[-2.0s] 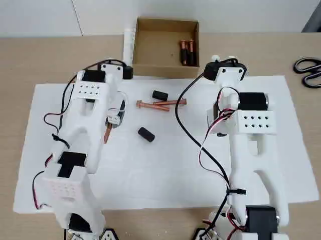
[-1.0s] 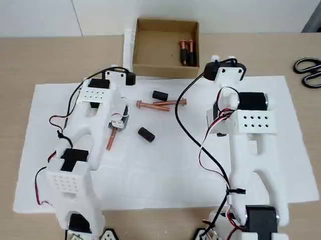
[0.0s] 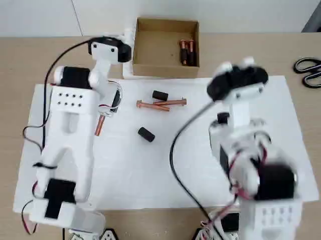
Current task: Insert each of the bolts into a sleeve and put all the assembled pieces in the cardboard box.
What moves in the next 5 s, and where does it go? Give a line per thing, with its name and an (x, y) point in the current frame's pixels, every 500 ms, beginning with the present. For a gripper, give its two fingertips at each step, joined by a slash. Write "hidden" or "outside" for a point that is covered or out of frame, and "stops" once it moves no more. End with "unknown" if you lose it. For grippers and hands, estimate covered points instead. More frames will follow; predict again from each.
copper bolt: (102, 118) (108, 110) (123, 102) (149, 85) (146, 90) (159, 103) (162, 108) (162, 109) (162, 109) (162, 111) (164, 120)
black sleeve: (223, 121) (211, 135) (192, 131) (185, 131) (174, 137) (170, 139) stops
left gripper: (101, 109)/(108, 112) (105, 102)/(113, 103) (118, 94)/(127, 94) (145, 80)/(155, 81) (142, 83)/(155, 82) (155, 98)/(167, 97) (159, 103)/(170, 103) (159, 104)/(170, 105) (159, 105)/(170, 105) (159, 107)/(170, 107) (160, 116)/(171, 117)
right gripper: (217, 127)/(230, 125) (204, 138)/(218, 136) (183, 131)/(198, 128) (176, 128)/(192, 127) (166, 135)/(181, 132) (162, 138)/(177, 135) stops

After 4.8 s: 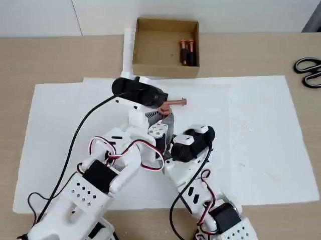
copper bolt: (164, 116) (164, 126) (164, 133) (182, 125) (199, 118) (210, 107) (195, 82) (180, 58) (173, 52) (172, 56) (173, 56)
black sleeve: (171, 142) (171, 142) (170, 142) (185, 132) (200, 122) (213, 115) hidden hidden (173, 57) hidden (173, 58)
left gripper: (161, 113)/(172, 113) (159, 122)/(171, 124) (158, 127)/(171, 130) (122, 123)/(142, 124) (86, 119)/(112, 118) (57, 117)/(89, 113) (59, 119)/(90, 116) (61, 122)/(91, 119) stops
right gripper: (162, 140)/(178, 136) (162, 140)/(178, 136) (161, 140)/(177, 137) (177, 129)/(193, 126) (192, 117)/(209, 115) (202, 103)/(218, 102) (188, 80)/(202, 79) (174, 58)/(186, 56) (167, 53)/(179, 51) (166, 53)/(182, 50) (172, 37)/(190, 33)

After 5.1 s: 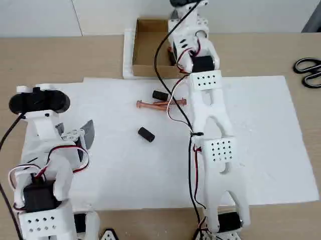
left gripper: (61, 123)/(92, 120) (61, 123)/(92, 120) (61, 123)/(92, 120) (62, 123)/(92, 119) (65, 128)/(94, 124) stops
right gripper: (174, 33)/(191, 29) (176, 53)/(193, 50) (173, 64)/(190, 61) (175, 78)/(192, 74) (152, 104)/(169, 98) (137, 130)/(151, 121) (139, 135)/(153, 126) (140, 135)/(151, 127) (143, 134)/(151, 128) (150, 122)/(159, 116) (156, 109)/(167, 104)

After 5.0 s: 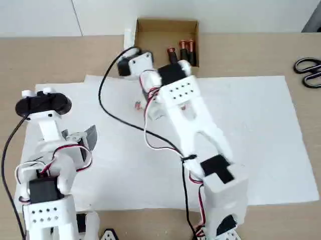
copper bolt: (151, 108) (151, 109) (151, 109) (151, 110) (151, 111) (149, 113) (138, 116) (122, 118) (123, 118) (123, 116) (123, 111)
left gripper: (67, 130)/(95, 125) (100, 104)/(125, 99) (127, 109)/(144, 101) (133, 110)/(144, 103) (138, 111)/(143, 105) (139, 111)/(143, 106) (131, 110)/(138, 107) (117, 109)/(124, 109) (117, 112)/(126, 109) (119, 114)/(127, 113) (119, 107)/(126, 106)
right gripper: (156, 109)/(167, 104) (180, 101)/(191, 98) (183, 103)/(194, 100) stops

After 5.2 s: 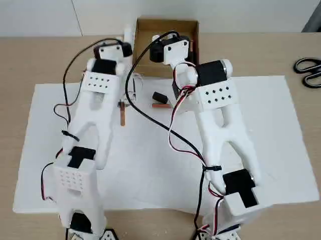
copper bolt: (122, 109) (123, 101) (122, 97) (120, 103) (132, 91) (138, 94) (143, 102) (148, 107) (151, 111) (153, 116) (152, 125)
black sleeve: hidden hidden (193, 122) (191, 121) (185, 125) (178, 129) (165, 136) (158, 141) stops
left gripper: (119, 104)/(126, 104) (119, 98)/(127, 97) (117, 94)/(126, 93) (116, 99)/(124, 98) (127, 88)/(138, 88) (134, 92)/(145, 92) (140, 100)/(150, 99) (144, 105)/(154, 105) (147, 109)/(157, 109) (149, 114)/(159, 114) (149, 123)/(159, 124)
right gripper: (183, 103)/(194, 100) (187, 114)/(199, 110) (187, 126)/(200, 120) (183, 125)/(198, 120) (176, 127)/(192, 124) (170, 130)/(186, 128) (157, 138)/(173, 134) (150, 143)/(165, 138) stops

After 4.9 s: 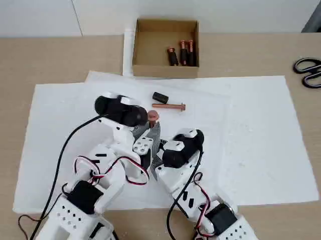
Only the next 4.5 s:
copper bolt: (152, 124) (151, 133) (153, 135) (155, 138) (157, 140) (168, 108) (178, 75) (178, 47) hidden hidden
black sleeve: (157, 143) (156, 143) (157, 143) (157, 143) (157, 143) (168, 110) (179, 78) (176, 48) (164, 41) (160, 47)
left gripper: (149, 122)/(159, 122) (147, 130)/(157, 130) (139, 127)/(152, 129) (131, 124)/(147, 128) (123, 121)/(142, 127) (108, 127)/(130, 131) (93, 132)/(117, 135) (84, 135)/(109, 137) stops
right gripper: (149, 145)/(164, 140) (148, 145)/(163, 140) (148, 144)/(164, 140) (149, 144)/(164, 139) (149, 143)/(165, 138) (159, 109)/(175, 106) (169, 76)/(186, 73) (168, 48)/(183, 45) (158, 45)/(170, 41) (155, 50)/(166, 47)

